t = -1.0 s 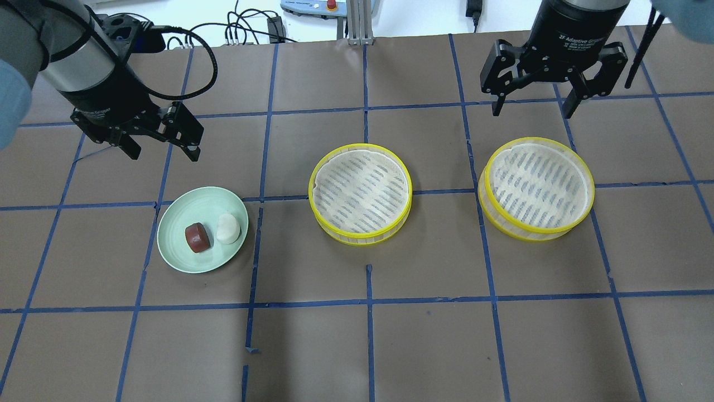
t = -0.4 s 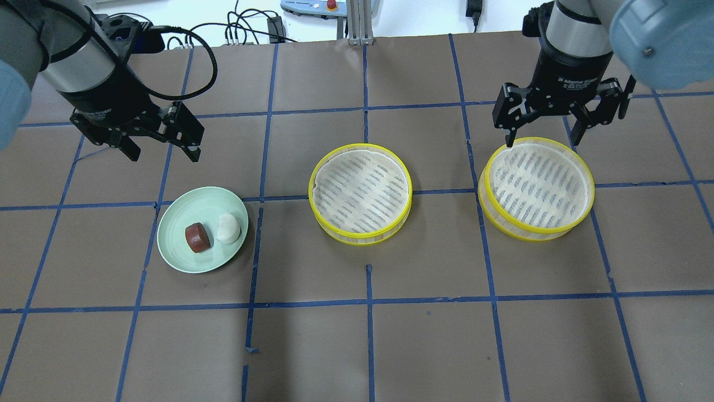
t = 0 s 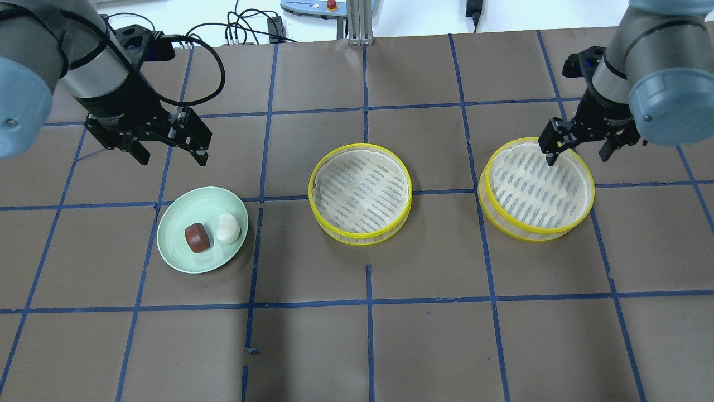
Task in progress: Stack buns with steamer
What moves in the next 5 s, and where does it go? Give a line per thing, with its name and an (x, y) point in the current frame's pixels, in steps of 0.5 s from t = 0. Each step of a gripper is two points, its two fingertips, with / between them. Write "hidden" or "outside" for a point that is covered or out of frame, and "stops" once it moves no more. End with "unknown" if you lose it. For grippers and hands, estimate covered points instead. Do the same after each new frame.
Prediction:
white bun: (228, 228) (228, 228) (228, 228) (228, 228) (231, 216) (236, 196) (273, 181) (342, 177) (347, 170) (349, 165) hidden
yellow-rimmed steamer basket: (537, 189) (537, 189) (538, 188) (540, 187) (523, 176) (491, 159) (464, 146) (453, 144) (437, 150) (410, 159) (381, 165)
robot's left gripper: (151, 161)/(204, 162) (167, 173)/(216, 174) (194, 193)/(237, 194) (211, 208)/(248, 210) (215, 216)/(245, 218) (222, 209)/(225, 209) (266, 168)/(268, 168) (346, 175)/(353, 172) (298, 169)/(337, 163) (190, 193)/(231, 196) (169, 231)/(206, 234)
robot's right gripper: (551, 161)/(600, 157) (577, 170)/(617, 167) (571, 174)/(601, 173) (586, 181)/(591, 180) (593, 172)/(597, 172) (570, 158)/(574, 158) (512, 150)/(516, 151) (505, 150)/(509, 151) (492, 153)/(496, 153) (456, 161)/(460, 162) (412, 167)/(416, 168)

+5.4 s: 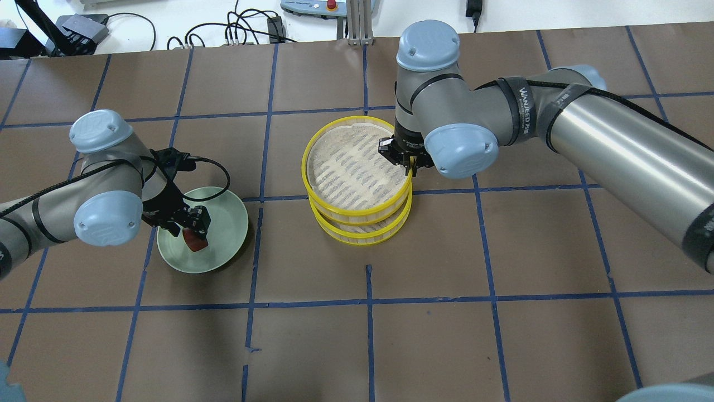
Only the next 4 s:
brown bun: (195, 237) (188, 220) (220, 192) (272, 163) (316, 159) (341, 160) (322, 182) stops
robot's left gripper: (179, 233)/(206, 235) (185, 215)/(190, 215) (200, 197)/(203, 197) (266, 153)/(270, 153) (307, 148)/(311, 147) (337, 151)/(361, 141) (318, 146)/(362, 130) (213, 122)/(262, 119) (136, 138)/(194, 139)
robot's right gripper: (409, 172)/(413, 172) (412, 180)/(416, 180) (413, 184)/(420, 185) (406, 162)/(442, 165) (448, 121)/(502, 130) (470, 123)/(530, 126) stops

